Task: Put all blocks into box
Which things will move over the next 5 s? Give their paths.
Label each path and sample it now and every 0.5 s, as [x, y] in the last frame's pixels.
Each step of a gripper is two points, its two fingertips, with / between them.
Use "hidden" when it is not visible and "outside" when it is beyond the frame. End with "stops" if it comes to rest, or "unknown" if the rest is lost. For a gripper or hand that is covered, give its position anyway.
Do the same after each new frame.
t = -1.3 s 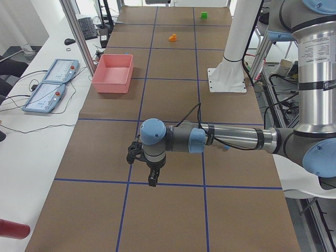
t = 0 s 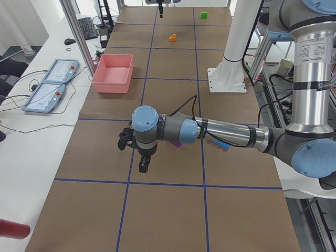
orange block: [173, 38] [173, 38] [173, 38] [173, 38] [172, 36] [168, 29] [164, 23] [158, 18] [152, 16] [148, 17] [145, 19]
robot's left gripper: [145, 170]/[151, 152] [146, 168]/[151, 150] [146, 167]/[151, 149] [147, 166]/[152, 148] [147, 166]/[152, 148] [148, 160]/[154, 142] [155, 148]/[163, 133] [166, 141]/[174, 129] [169, 142]/[177, 130] [171, 145]/[178, 134] [173, 146]/[180, 135]
robot's right gripper: [161, 18]/[161, 14] [164, 32]/[165, 28] [169, 39]/[169, 34] [173, 41]/[173, 36] [174, 41]/[174, 38] [169, 33]/[170, 31] [165, 24]/[165, 23] [159, 19]/[159, 18] [152, 17]/[152, 16] [149, 18]/[149, 17] [147, 21]/[146, 20]

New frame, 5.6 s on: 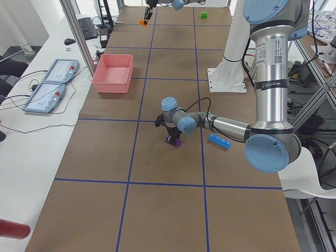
orange block: [143, 23] [135, 29] [126, 37] [116, 48] [116, 60] [116, 72] stops
purple block: [174, 141] [175, 133] [176, 126] [174, 120] [166, 107] [158, 93] [142, 69] [127, 53] [115, 54] [110, 59] [108, 64]
robot's left gripper: [173, 146]/[179, 139] [176, 139]/[178, 135] [178, 130]/[181, 126] [177, 126]/[179, 122] [172, 119]/[174, 115] [159, 94]/[160, 89] [146, 69]/[147, 64] [130, 57]/[130, 52] [116, 57]/[115, 53] [111, 67]/[110, 63] [111, 68]/[110, 64]
robot's right gripper: [145, 25]/[144, 24] [140, 28]/[140, 26] [129, 39]/[128, 37] [117, 50]/[117, 47] [114, 56]/[114, 54] [114, 55]/[114, 48] [122, 44]/[122, 37] [129, 39]/[127, 32] [128, 42]/[126, 36] [128, 46]/[126, 41] [127, 52]/[125, 46]

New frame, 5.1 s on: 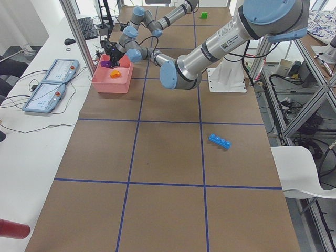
purple block: [108, 65] [113, 79] stops
small blue block: hidden hidden hidden hidden hidden hidden hidden [125, 42] [124, 46] [124, 54] [124, 63]
robot's left gripper: [111, 68]/[110, 64] [111, 68]/[110, 59] [111, 66]/[109, 56] [111, 65]/[109, 54] [113, 63]/[111, 52] [121, 62]/[120, 52] [138, 77]/[138, 67] [149, 95]/[149, 84] [163, 108]/[164, 97] [178, 114]/[179, 103] [191, 119]/[193, 108]
robot's right gripper: [126, 52]/[125, 47] [127, 55]/[125, 50] [127, 58]/[126, 52] [127, 60]/[125, 54] [127, 60]/[126, 56] [125, 58]/[125, 56] [124, 52]/[123, 50] [124, 43]/[123, 41] [123, 49]/[122, 47] [117, 57]/[117, 55] [114, 57]/[114, 53]

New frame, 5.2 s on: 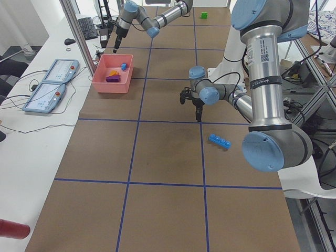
long blue block: [220, 141] [220, 141] [220, 141] [220, 141] [220, 141] [220, 141] [220, 139] [220, 137] [220, 128] [212, 118] [202, 107]
robot's left gripper: [198, 121]/[200, 110] [211, 128]/[213, 117] [216, 134]/[221, 124] [218, 137]/[223, 127] [218, 142]/[223, 132] [219, 144]/[224, 134] [219, 146]/[224, 136] [220, 142]/[222, 138] [221, 132]/[223, 128] [214, 121]/[215, 116] [202, 110]/[203, 105]
robot's right gripper: [114, 54]/[115, 49] [121, 43]/[123, 38] [130, 38]/[131, 34] [132, 30]/[132, 26] [134, 25]/[134, 21] [136, 24]/[136, 20] [143, 22]/[141, 18] [149, 15]/[147, 11] [161, 13]/[159, 9] [174, 14]/[172, 9] [186, 15]/[184, 10]

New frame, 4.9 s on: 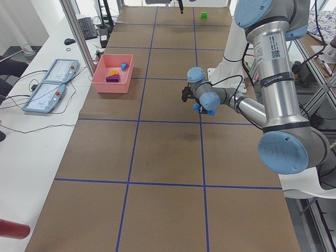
long blue block: [204, 110] [192, 96] [175, 73] [170, 65] [165, 58] [160, 51] [152, 48] [143, 46] [133, 46] [118, 53] [118, 64]
green block: [204, 15] [204, 15] [204, 15] [204, 15] [204, 15] [203, 15] [196, 10] [189, 5] [183, 1] hidden hidden
robot's left gripper: [204, 112]/[205, 107] [190, 98]/[192, 94] [176, 77]/[177, 72] [170, 68]/[171, 63] [167, 61]/[168, 56] [162, 56]/[163, 51] [158, 53]/[159, 48] [150, 50]/[151, 45] [134, 48]/[134, 43] [118, 56]/[117, 51] [116, 63]/[115, 58]
robot's right gripper: [184, 15]/[182, 10] [192, 16]/[191, 11] [199, 15]/[197, 11] [202, 16]/[201, 12] [204, 17]/[203, 14] [204, 18]/[204, 16] [204, 16]/[204, 15] [199, 8]/[198, 6] [181, 1]/outside outside [152, 1]/outside

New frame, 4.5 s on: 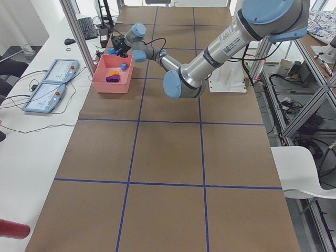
long blue block: [118, 52] [118, 63] [118, 71] stops
green block: hidden hidden [145, 4] [138, 14] [131, 24] [125, 35] [122, 47] [119, 59] [121, 66] [122, 74] [123, 78]
robot's left gripper: [119, 55]/[117, 51] [116, 63]/[115, 58] [118, 66]/[114, 55] [119, 71]/[113, 59] [119, 83]/[114, 71] [124, 92]/[121, 80] [128, 108]/[127, 97] [130, 114]/[130, 102] [131, 116]/[132, 104] [142, 125]/[144, 113] [152, 131]/[156, 118]
robot's right gripper: outside [153, 1]/outside [143, 5]/[143, 2] [136, 13]/[136, 11] [130, 25]/[130, 23] [123, 44]/[123, 42] [118, 57]/[118, 54] [117, 61]/[118, 58] [117, 60]/[119, 54] [123, 42]/[125, 35] [138, 20]/[137, 14]

